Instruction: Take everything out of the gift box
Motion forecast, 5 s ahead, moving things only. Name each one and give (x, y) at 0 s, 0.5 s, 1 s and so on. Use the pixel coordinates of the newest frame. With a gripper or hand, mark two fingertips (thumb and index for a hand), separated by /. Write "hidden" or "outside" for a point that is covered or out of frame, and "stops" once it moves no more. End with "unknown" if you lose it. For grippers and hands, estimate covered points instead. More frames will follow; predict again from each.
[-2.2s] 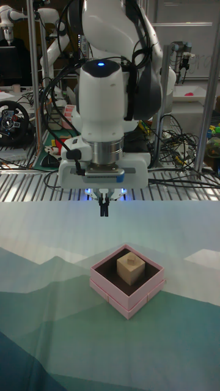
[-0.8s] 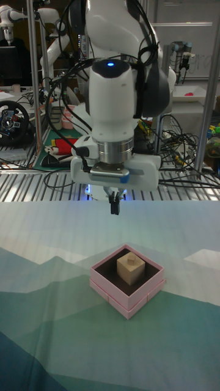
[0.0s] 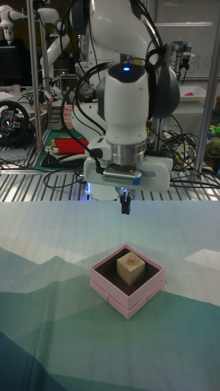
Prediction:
robot gripper: (123, 213)/(128, 214) (124, 214)/(128, 214) (124, 214)/(129, 215) (126, 216)/(130, 217) (129, 221)/(134, 222) (132, 229)/(137, 229) (135, 236)/(140, 236) (134, 243)/(138, 244) (133, 250)/(137, 251) (132, 256)/(136, 256) (131, 258)/(135, 258)

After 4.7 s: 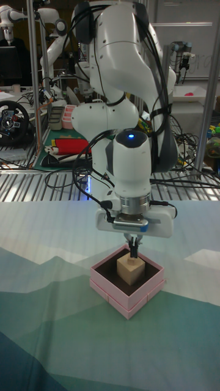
robot gripper: (132, 257)/(136, 258) (131, 258)/(135, 259) (130, 258)/(134, 259) (129, 259)/(133, 259) (123, 258)/(140, 260) (118, 258)/(145, 261) (116, 257)/(147, 261) (116, 259)/(147, 262) (116, 260)/(147, 264) (118, 260)/(146, 264) (120, 260)/(144, 263)

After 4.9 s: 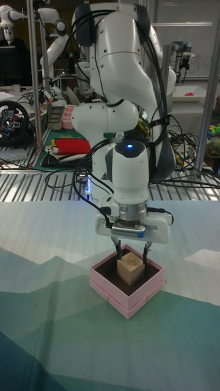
small wooden cube: (131, 259) (132, 260) (132, 258) (134, 255) (138, 251) (145, 247) (151, 242) (155, 242) (157, 245) (157, 247) (158, 248)
robot gripper: (119, 260)/(145, 264) (125, 261)/(139, 263) (128, 259)/(137, 261) (129, 255)/(138, 258) (133, 251)/(143, 254) (140, 247)/(150, 249) (147, 243)/(156, 245) (151, 242)/(160, 245) (152, 245)/(161, 248) (153, 247)/(162, 250) (153, 248)/(163, 251)

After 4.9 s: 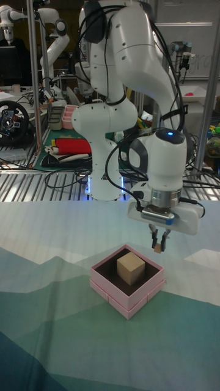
large wooden cube: (131, 268) (131, 268) (131, 268) (131, 268) (131, 268) (131, 268) (129, 267) (126, 264) (122, 261) (122, 261) (128, 265)
pink gift box: (127, 280) (127, 280) (127, 280) (127, 280) (127, 280) (127, 280) (127, 279) (126, 278) (124, 277) (125, 276) (127, 277)
robot gripper: (153, 248)/(163, 251) (150, 247)/(166, 252) (147, 246)/(170, 253) (143, 244)/(174, 254) (142, 237)/(173, 246) (140, 229)/(172, 239) (137, 227)/(170, 236) (133, 232)/(165, 242) (129, 237)/(160, 248) (126, 241)/(157, 253) (126, 243)/(157, 254)

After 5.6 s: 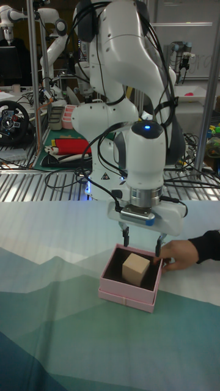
robot gripper: (126, 246)/(157, 256) (126, 249)/(157, 259) (125, 252)/(155, 263) (123, 255)/(152, 268) (121, 258)/(149, 273) (121, 261)/(148, 277) (121, 263)/(147, 279) (122, 263)/(146, 278) (122, 264)/(145, 278) (123, 264)/(143, 278) (124, 265)/(142, 278)
human hand: (163, 270)/(154, 262) (168, 268)/(160, 255) outside outside outside outside outside outside outside outside outside

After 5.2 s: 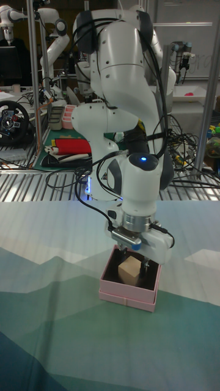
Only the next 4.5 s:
large wooden cube: (132, 271) (135, 264) (137, 256) (141, 248) (146, 242) (155, 240) (163, 239) (168, 238) (170, 237) (171, 237)
robot gripper: (124, 265)/(142, 278) (125, 257)/(145, 269) (127, 249)/(148, 260) (130, 241)/(152, 251) (135, 234)/(158, 244) (143, 232)/(166, 243) (151, 231)/(175, 242) (157, 231)/(181, 240) (158, 231)/(182, 239) (158, 231)/(184, 239)

